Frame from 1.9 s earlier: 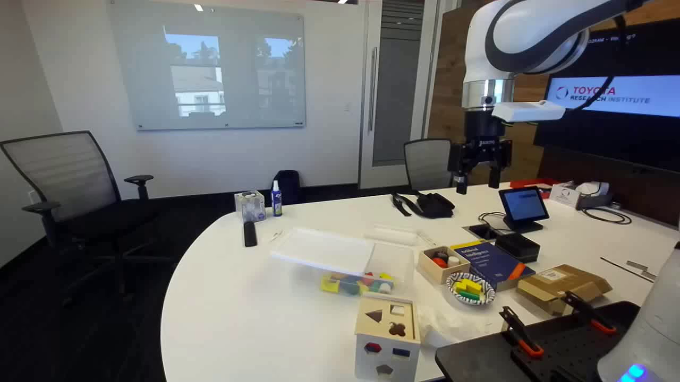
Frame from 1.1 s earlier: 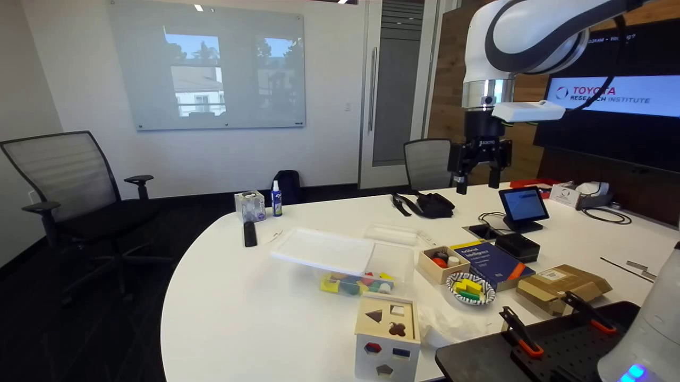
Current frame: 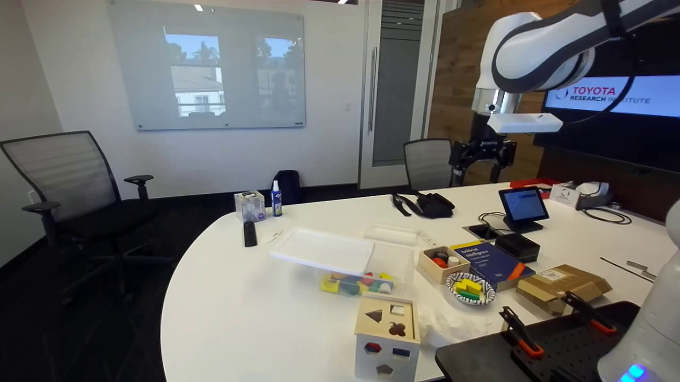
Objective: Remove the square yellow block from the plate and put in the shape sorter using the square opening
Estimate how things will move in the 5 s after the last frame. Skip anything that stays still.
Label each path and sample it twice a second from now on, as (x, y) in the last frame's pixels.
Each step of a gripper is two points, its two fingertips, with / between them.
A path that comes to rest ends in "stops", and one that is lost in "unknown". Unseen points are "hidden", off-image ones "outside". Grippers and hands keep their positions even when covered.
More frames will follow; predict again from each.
square yellow block: (461, 286) (461, 286) (461, 286) (461, 286) (461, 286) (461, 286) (461, 286) (463, 286) (465, 285) (462, 277) (450, 261)
gripper: (490, 182)/(459, 183) (497, 203)/(466, 200) (499, 227)/(469, 221) (497, 255)/(468, 246) (482, 263)/(455, 254) (479, 280)/(452, 272) (478, 288)/(451, 281) (475, 288)/(452, 282) (470, 291)/(460, 288) (466, 281)/(456, 279) (458, 258)/(448, 256)

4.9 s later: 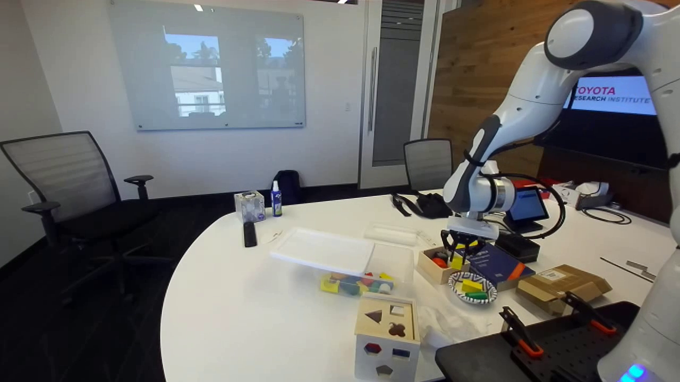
square yellow block: (457, 262) (432, 260) (410, 273) (407, 282) (408, 290) (405, 296) (400, 300) (399, 302) (397, 304) (397, 306) (397, 319)
gripper: (462, 262)/(452, 260) (439, 255)/(428, 254) (409, 271)/(398, 272) (410, 278)/(398, 280) (413, 290)/(401, 291) (409, 292)/(396, 292) (403, 297)/(391, 296) (402, 303)/(390, 302) stops

